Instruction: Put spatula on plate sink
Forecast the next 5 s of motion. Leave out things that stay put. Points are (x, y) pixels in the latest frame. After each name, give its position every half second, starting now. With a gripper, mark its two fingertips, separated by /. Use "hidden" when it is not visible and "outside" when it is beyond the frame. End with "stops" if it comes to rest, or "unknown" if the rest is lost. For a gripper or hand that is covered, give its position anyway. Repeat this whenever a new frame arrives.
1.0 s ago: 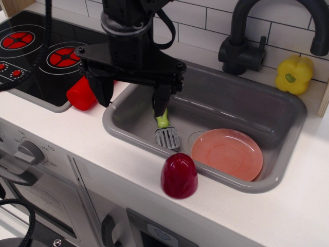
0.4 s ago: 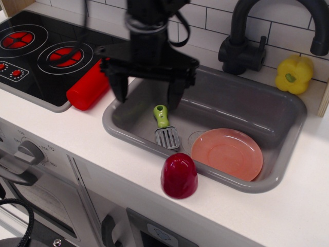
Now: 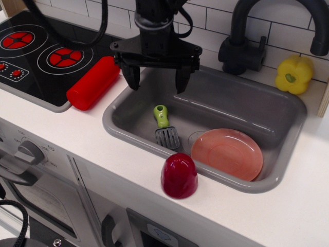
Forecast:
green-handled spatula: (165, 128) (165, 128) (165, 128) (166, 128) (167, 128) (166, 126) (163, 123) (172, 112) (209, 131) (217, 145) (228, 156)
black gripper: (135, 90)/(179, 94) (140, 108)/(180, 107) (145, 121)/(181, 119) (156, 125)/(191, 122) (158, 125)/(193, 121) (156, 124)/(185, 121) (153, 122)/(170, 121) (159, 112)/(178, 110) (195, 132)/(213, 129) (201, 142)/(224, 138) (211, 146)/(241, 141)

